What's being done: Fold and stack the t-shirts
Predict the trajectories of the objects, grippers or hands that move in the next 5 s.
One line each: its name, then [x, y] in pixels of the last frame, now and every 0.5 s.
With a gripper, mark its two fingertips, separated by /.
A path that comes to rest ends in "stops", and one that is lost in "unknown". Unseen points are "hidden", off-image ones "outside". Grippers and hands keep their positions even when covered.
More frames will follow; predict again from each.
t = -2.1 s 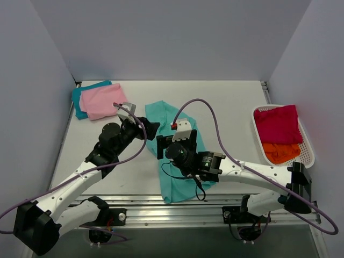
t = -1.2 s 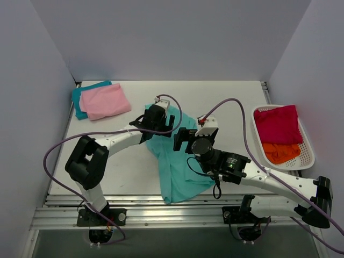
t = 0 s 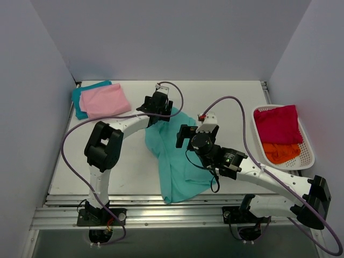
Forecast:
left gripper: [147, 97]/[171, 102] [148, 104]/[171, 108] [152, 105]/[175, 110] [152, 106]/[176, 112] [152, 108]/[176, 114] [153, 110]/[174, 116] [158, 119]/[164, 121] [152, 117]/[156, 119] [145, 115]/[149, 116] [146, 119]/[150, 120] [146, 119]/[150, 121]
right gripper: [178, 147]/[209, 148] [178, 147]/[208, 148] [177, 148]/[208, 148] [178, 147]/[208, 147] [178, 147]/[208, 147] [177, 147]/[207, 147] [177, 147]/[207, 147] [169, 166]/[199, 164] [160, 187]/[190, 184] [160, 200]/[186, 196] [162, 195]/[179, 193]

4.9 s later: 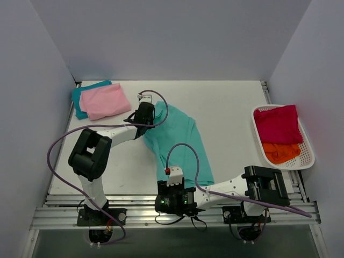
turquoise t-shirt: [176, 150] [176, 149] [161, 136] [152, 137] [143, 133] [183, 134] [170, 133] [169, 127] [169, 126] [169, 126] [175, 125]
left gripper: [146, 119]/[150, 120] [146, 120]/[150, 121] [128, 106]/[131, 108] [89, 105]/[92, 106] [85, 71]/[89, 73] [133, 79]/[137, 80] [143, 79]/[152, 77] [127, 67]/[142, 65] [122, 80]/[139, 77] [122, 89]/[139, 86] [122, 89]/[139, 87]
right gripper: [161, 197]/[181, 195] [167, 190]/[172, 189] [181, 153]/[185, 153] [221, 114]/[224, 113] [227, 94]/[230, 93] [213, 81]/[217, 80] [209, 93]/[214, 92] [208, 94]/[225, 96] [207, 102]/[222, 105] [206, 110]/[215, 113] [211, 110]/[219, 112]

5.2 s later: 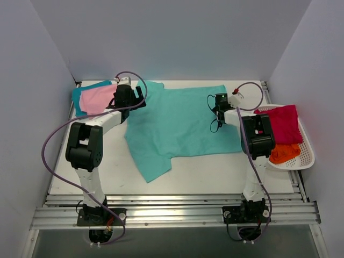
left gripper: [121, 90]/[139, 87] [120, 89]/[143, 86] [122, 97]/[150, 93] [124, 133]/[152, 128] [124, 163]/[149, 159] [126, 172]/[145, 168] [133, 169]/[145, 166] [141, 163]/[146, 164] [140, 161]/[144, 162] [139, 159]/[143, 160] [138, 158]/[141, 160]
right gripper: [214, 110]/[221, 112] [207, 108]/[226, 113] [200, 113]/[229, 120] [207, 138]/[236, 145] [212, 152]/[240, 160] [212, 151]/[240, 160] [212, 152]/[237, 162] [211, 156]/[232, 165] [221, 155]/[234, 165] [228, 157]/[234, 163] [231, 158]/[235, 162]

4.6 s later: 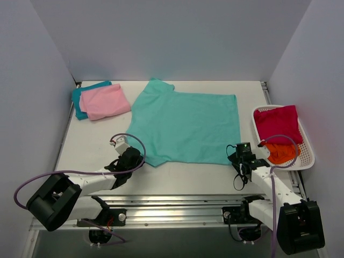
turquoise t-shirt: [182, 127] [181, 126] [181, 125] [181, 123] [182, 122] [183, 119] [183, 117] [185, 115] stops
left gripper: [139, 159]/[143, 160] [137, 158]/[141, 160] [135, 158]/[138, 159] [136, 149]/[139, 151] [144, 136]/[147, 138] [148, 123]/[151, 125] [150, 114]/[152, 116] [150, 100]/[156, 110] [143, 89]/[153, 105] [132, 85]/[143, 102] [128, 86]/[140, 103]
right gripper: [229, 158]/[234, 163] [231, 158]/[235, 162] [233, 158]/[236, 162] [233, 153]/[236, 157] [231, 143]/[234, 146] [228, 131]/[231, 134] [228, 126]/[232, 130] [227, 120]/[238, 133] [212, 117]/[228, 135] [173, 119]/[184, 127] [158, 122]/[164, 126]

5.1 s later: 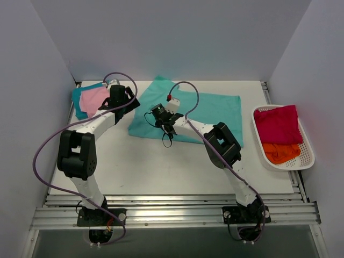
turquoise t-shirt: [185, 114] [187, 111] [188, 112] [188, 119] [177, 128] [188, 132] [188, 132] [188, 132] [188, 132] [188, 132] [183, 129]
left gripper: [128, 87]/[140, 104] [127, 87]/[139, 105] [127, 86]/[138, 104] [127, 86]/[138, 103] [126, 85]/[137, 103] [125, 74]/[137, 92] [137, 79]/[147, 95] [143, 78]/[152, 95] [146, 82]/[155, 96] [147, 94]/[151, 99] [139, 97]/[142, 99]
right gripper: [157, 124]/[162, 126] [168, 113]/[172, 116] [171, 116]/[175, 119] [172, 128]/[176, 132] [160, 136]/[165, 140] [163, 131]/[184, 138] [174, 124]/[201, 133] [186, 121]/[213, 131] [189, 121]/[216, 131] [191, 120]/[218, 130] [197, 104]/[223, 113]

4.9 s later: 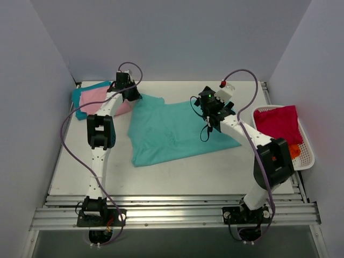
turquoise t-shirt: [183, 130] [181, 129] [182, 128] [182, 127] [182, 127] [182, 127] [182, 127] [184, 127] [184, 129] [187, 133] [189, 135]
left gripper: [139, 97]/[142, 98] [141, 99]/[145, 100] [142, 99]/[145, 101] [142, 99]/[145, 101] [142, 99]/[145, 101] [140, 96]/[143, 98] [138, 92]/[140, 94] [139, 97]/[142, 99] [138, 105]/[142, 106] [142, 118]/[145, 119] [146, 129]/[150, 130]
right gripper: [196, 105]/[223, 115] [205, 94]/[226, 100] [213, 91]/[230, 96] [214, 92]/[226, 96] [216, 93]/[222, 96] [217, 94]/[221, 96] [218, 95]/[221, 96] [220, 92]/[224, 94] [222, 100]/[226, 102] [224, 102]/[228, 104] [226, 107]/[229, 109]

